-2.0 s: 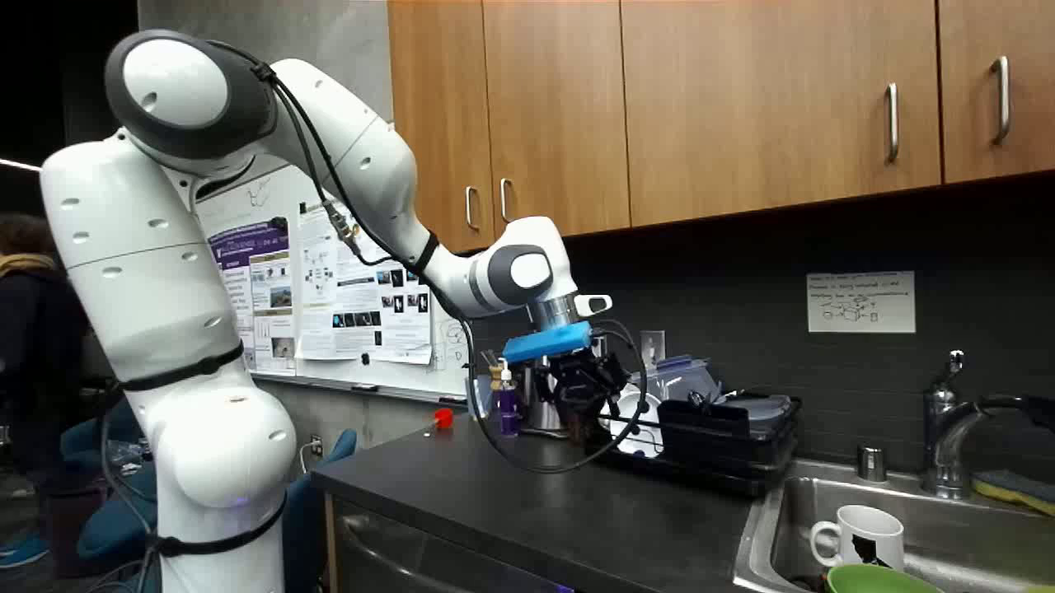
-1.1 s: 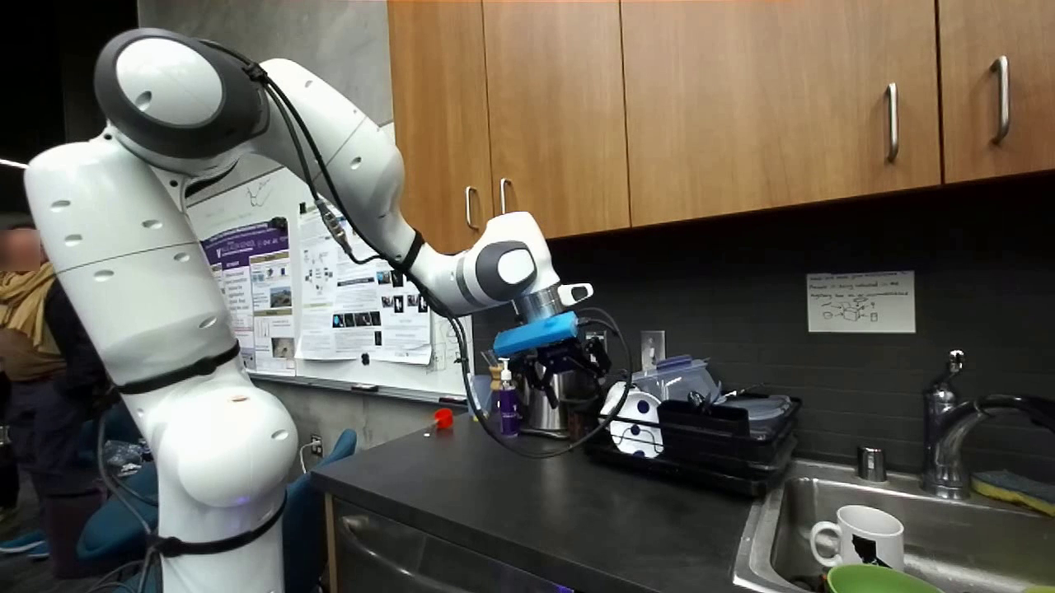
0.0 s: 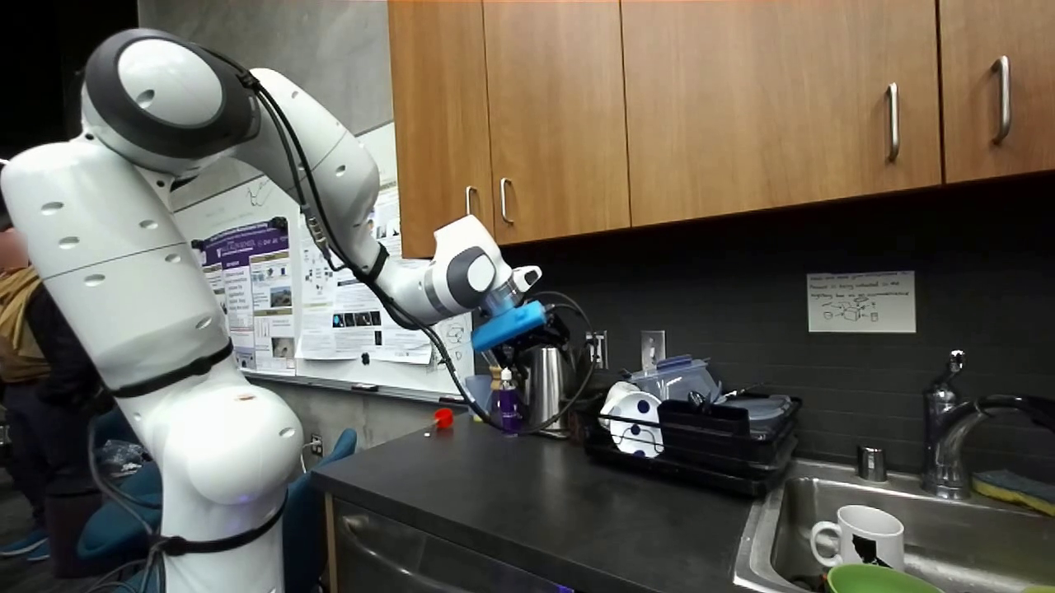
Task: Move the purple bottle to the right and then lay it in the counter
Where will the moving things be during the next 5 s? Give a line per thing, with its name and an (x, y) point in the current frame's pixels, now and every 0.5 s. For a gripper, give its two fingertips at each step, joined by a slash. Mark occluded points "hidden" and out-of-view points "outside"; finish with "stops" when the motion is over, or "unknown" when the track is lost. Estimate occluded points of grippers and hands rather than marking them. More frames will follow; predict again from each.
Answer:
gripper: (567, 360)/(529, 377) (551, 361)/(515, 378) (533, 375)/(497, 391) (514, 374)/(480, 389) (508, 370)/(474, 386) (508, 371)/(474, 386) (508, 371)/(474, 386) (508, 370)/(474, 386) (508, 370)/(474, 386) (497, 367)/(464, 379) (473, 370)/(440, 378)

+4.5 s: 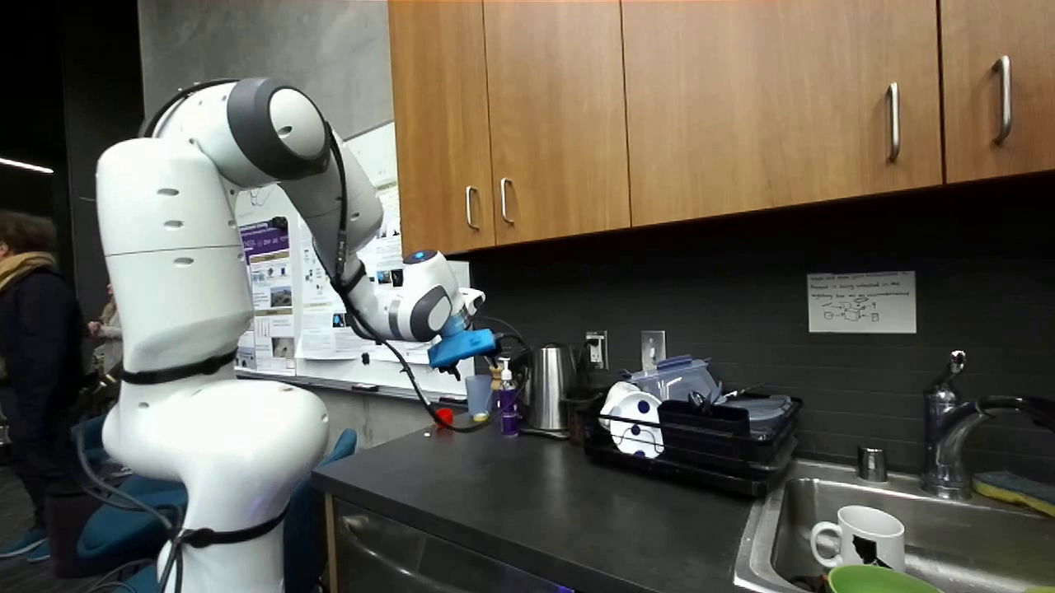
gripper: (495, 367)/(462, 379) (473, 369)/(439, 377) (481, 353)/(447, 357) (486, 357)/(452, 360) (486, 357)/(452, 360) (486, 358)/(452, 361) (488, 373)/(454, 376) (494, 376)/(461, 378) (502, 382)/(469, 383) (496, 374)/(464, 378) (490, 377)/(458, 382)

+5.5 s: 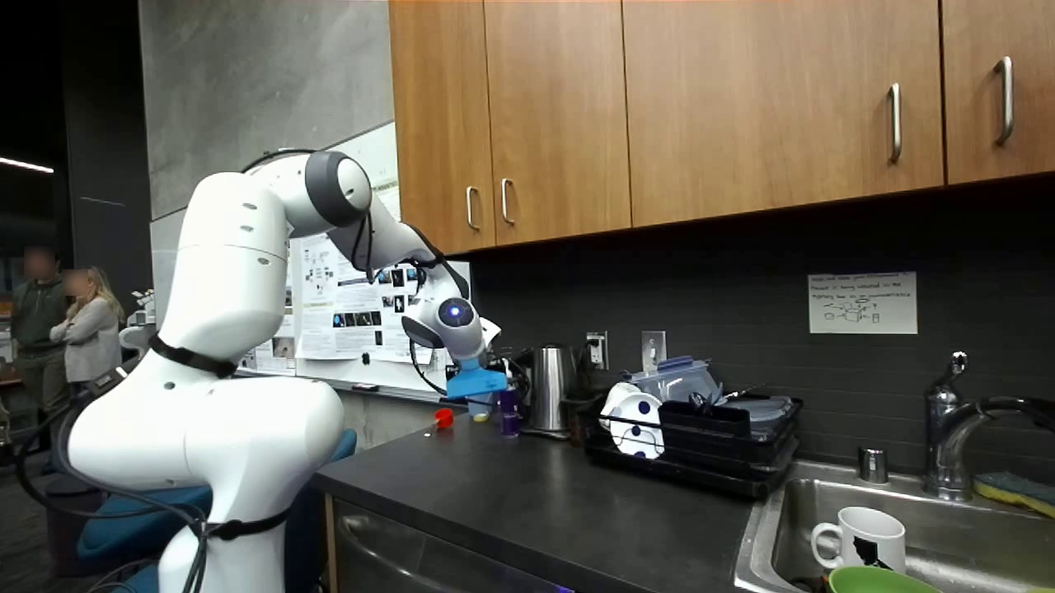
gripper: (495, 381)/(463, 386) (509, 374)/(478, 379) (522, 373)/(491, 378) (519, 385)/(488, 390) (509, 384)/(478, 390) (513, 385)/(482, 391) (508, 391)/(490, 395) (506, 393)/(497, 395) (520, 387)/(496, 393) stops

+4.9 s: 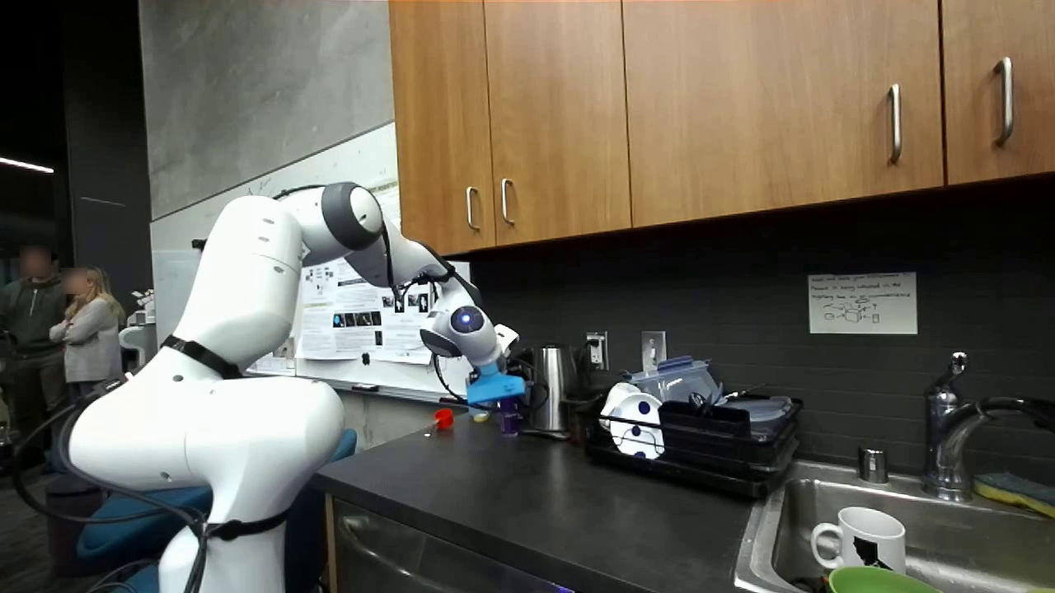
purple pump bottle: (508, 405) (508, 405) (508, 405) (508, 407) (502, 405) (501, 410) (514, 412) (533, 410) (550, 413) (554, 428) (549, 433)
gripper: (520, 386)/(490, 392) (514, 390)/(494, 394) (513, 390)/(496, 393) (514, 391)/(497, 395) (506, 387)/(489, 392) (506, 391)/(488, 396) (521, 391)/(502, 395) (543, 391)/(525, 392) (558, 390)/(542, 389) (563, 410)/(548, 410) (552, 408)/(537, 409)

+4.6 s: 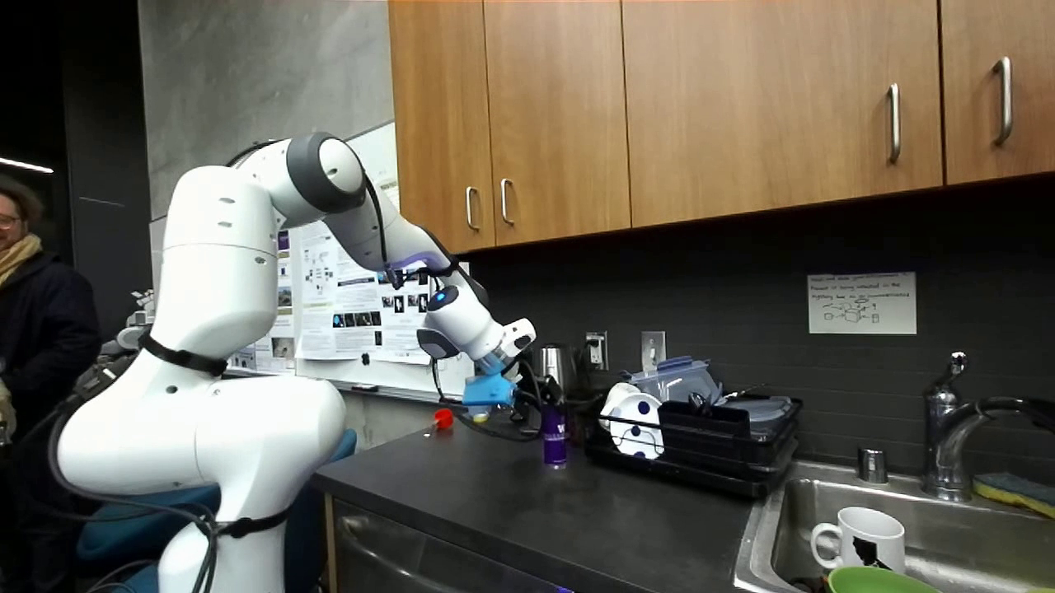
gripper: (562, 410)/(546, 410) (550, 410)/(535, 410) (547, 415)/(522, 415) (543, 409)/(516, 411) (544, 373)/(518, 379) (542, 370)/(531, 374) (546, 371)/(532, 376) (549, 375)/(529, 382) (546, 386)/(532, 391) (533, 385)/(533, 385) (518, 375)/(512, 375)

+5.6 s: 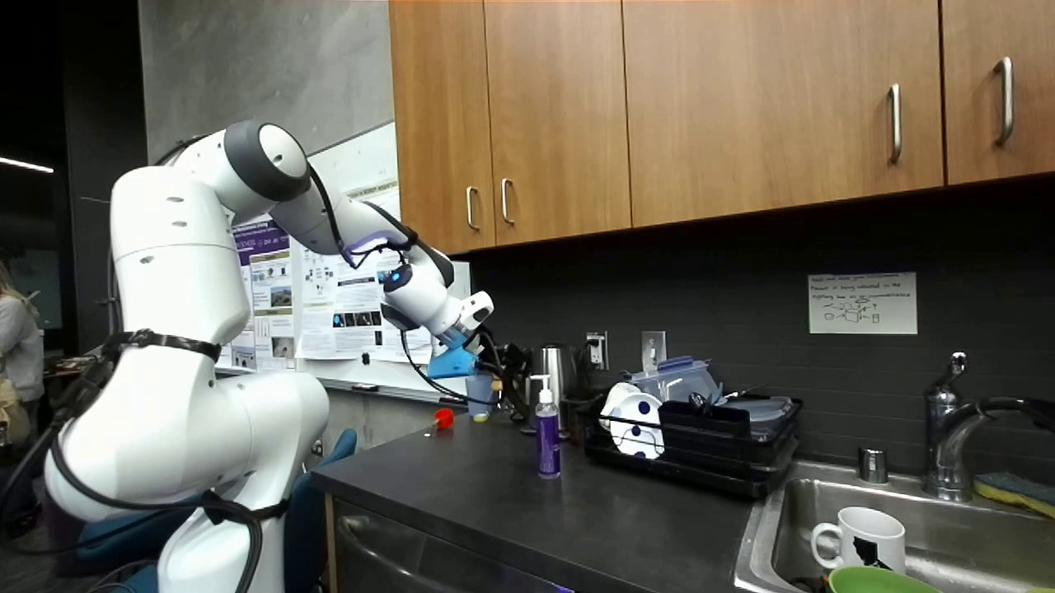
purple pump bottle: (547, 435) (546, 436) (546, 437) (546, 437) (546, 436) (541, 432) (523, 423) (498, 419) (493, 425) (510, 435) (521, 437)
gripper: (527, 374)/(506, 376) (535, 373)/(509, 375) (544, 368)/(519, 370) (550, 375)/(525, 377) (546, 383)/(533, 384) (538, 385)/(535, 385) (528, 380)/(524, 380) (512, 384)/(508, 382) (506, 415)/(498, 408) (510, 422)/(489, 408) (499, 411)/(469, 405)

